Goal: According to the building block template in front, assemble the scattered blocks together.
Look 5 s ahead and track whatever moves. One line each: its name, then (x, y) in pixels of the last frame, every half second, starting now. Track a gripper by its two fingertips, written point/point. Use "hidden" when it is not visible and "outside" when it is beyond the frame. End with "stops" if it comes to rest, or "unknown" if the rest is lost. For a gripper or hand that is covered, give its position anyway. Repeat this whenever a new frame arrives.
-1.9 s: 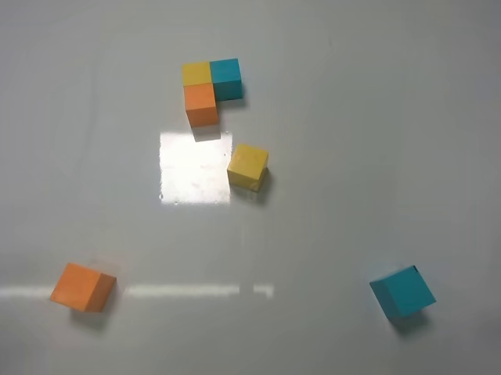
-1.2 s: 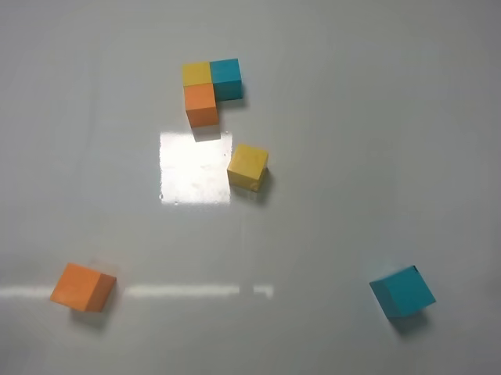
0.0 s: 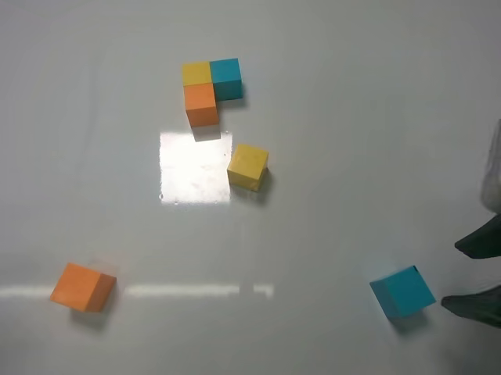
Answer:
teal cube: (402, 292) (402, 292) (402, 292) (402, 292) (403, 292) (407, 291) (425, 231) (377, 194) (316, 178) (280, 166) (296, 173)
right gripper: (455, 245)/(441, 302) (400, 278)/(394, 293) (393, 264)/(388, 273) (380, 272)/(370, 286) (386, 277)/(379, 298) (394, 277)/(386, 302) (416, 218)/(407, 250) (373, 179)/(366, 219) (315, 163)/(307, 199) (281, 153)/(270, 182) (297, 158)/(286, 189)

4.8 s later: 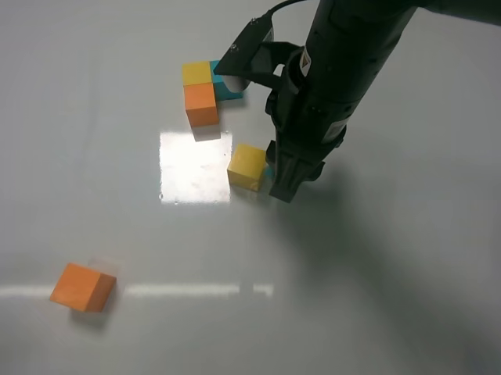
teal cube: (285, 166) (320, 188) (330, 196) (303, 183) (287, 182) (278, 182) (272, 182) (270, 183) (269, 182) (270, 180) (271, 177)
right gripper: (285, 152)/(275, 181) (322, 172)/(310, 207) (334, 180)/(320, 215) (307, 168)/(295, 198) (292, 167)/(279, 196) (284, 167)/(271, 196) (276, 167)/(261, 196) (270, 165)/(255, 194) (266, 163)/(251, 191) (263, 158)/(246, 186) (262, 155)/(246, 183)

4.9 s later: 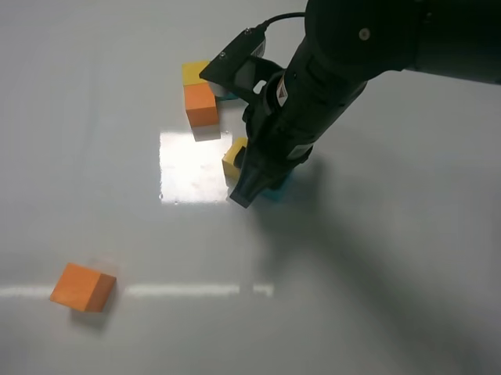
teal cube: (271, 177) (269, 173) (267, 169) (265, 169) (264, 175) stops
yellow cube: (243, 162) (239, 164) (235, 166) (232, 169) (230, 175) stops
right gripper: (262, 155)/(245, 183) (259, 154)/(249, 184) (256, 153)/(252, 185) (254, 155)/(252, 187) (251, 159)/(249, 195) (255, 151)/(254, 199) (294, 119)/(289, 160) (376, 92)/(367, 125) outside outside outside

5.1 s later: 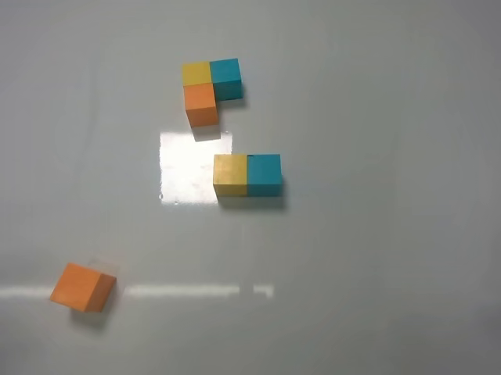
left gripper: outside outside outside outside outside outside outside outside outside (5, 305)/(36, 315) (25, 286)/(67, 297)

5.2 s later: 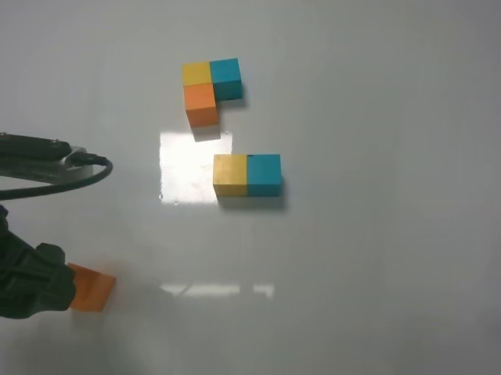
orange cube: (83, 288) (83, 288) (83, 288) (87, 265) (144, 246) (172, 227) (179, 223) (184, 220) (201, 214) (216, 209) (224, 207)
left gripper: (31, 288)/(72, 298) (53, 289)/(92, 300) (70, 291)/(106, 301) (73, 271)/(109, 279) (126, 254)/(164, 262) (152, 236)/(192, 241) (155, 234)/(200, 236) (161, 231)/(206, 232) (181, 224)/(222, 225) (196, 218)/(235, 218) (204, 216)/(242, 216)

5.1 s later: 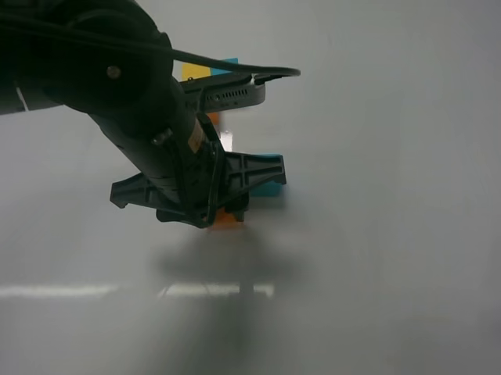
left gripper: (205, 216)/(243, 216) (207, 215)/(244, 215) (209, 214)/(246, 213) (211, 213)/(248, 212) (211, 213)/(249, 212) (211, 213)/(250, 211) (188, 210)/(261, 205) (103, 159)/(175, 159) (16, 103)/(77, 109) outside outside

